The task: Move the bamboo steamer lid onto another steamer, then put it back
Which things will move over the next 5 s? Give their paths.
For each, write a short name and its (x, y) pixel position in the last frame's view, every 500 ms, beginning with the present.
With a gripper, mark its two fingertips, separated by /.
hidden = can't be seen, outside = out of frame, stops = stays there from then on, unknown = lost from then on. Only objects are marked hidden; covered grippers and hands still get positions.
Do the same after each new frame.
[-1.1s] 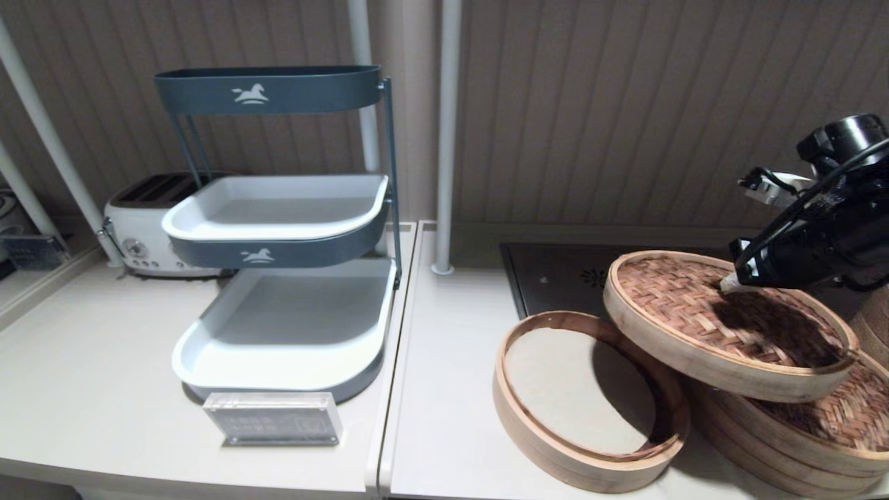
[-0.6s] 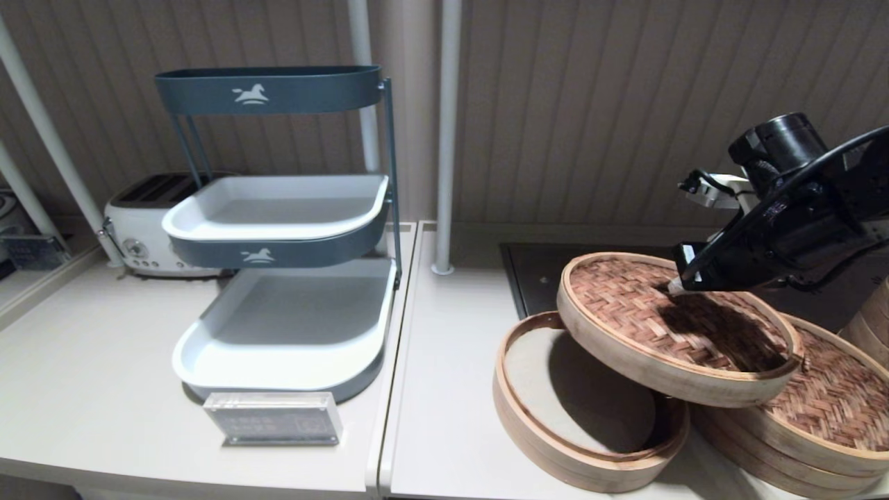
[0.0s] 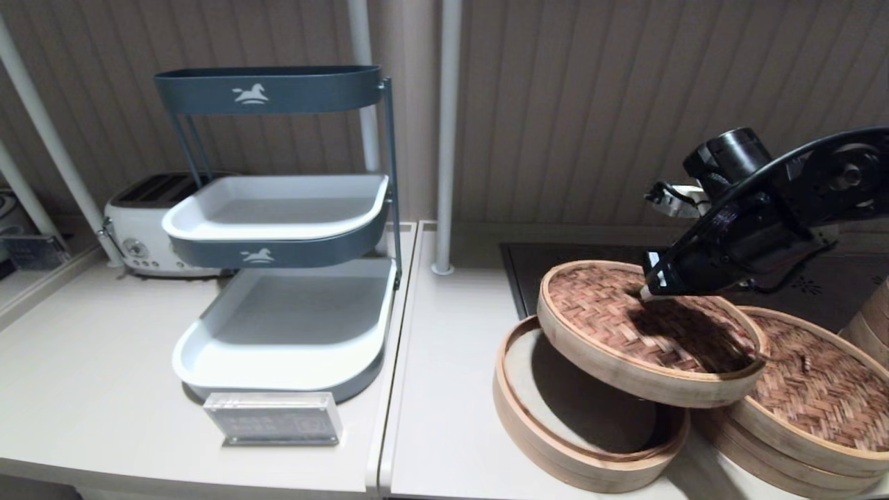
woven bamboo steamer lid: (650, 332) (630, 340) (614, 360) (605, 368) (601, 374) (602, 375) stops
robot's right gripper: (645, 294)/(648, 294) (623, 303)/(626, 303) (609, 323)/(611, 323) (605, 336)/(607, 336) (596, 343)/(598, 342) (600, 348)/(603, 348) stops

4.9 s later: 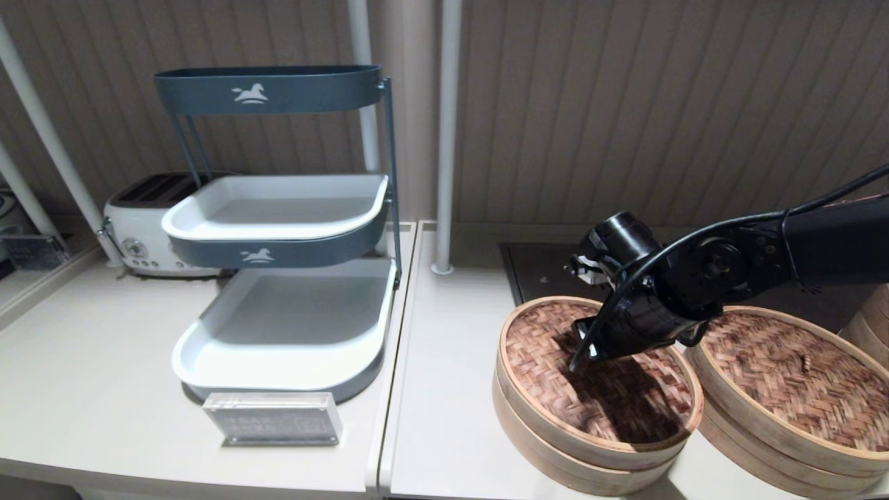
robot's right gripper: (594, 349)/(596, 348) (580, 356)/(614, 347) (595, 332)/(635, 324) (733, 325)/(737, 325) outside outside outside outside outside outside outside

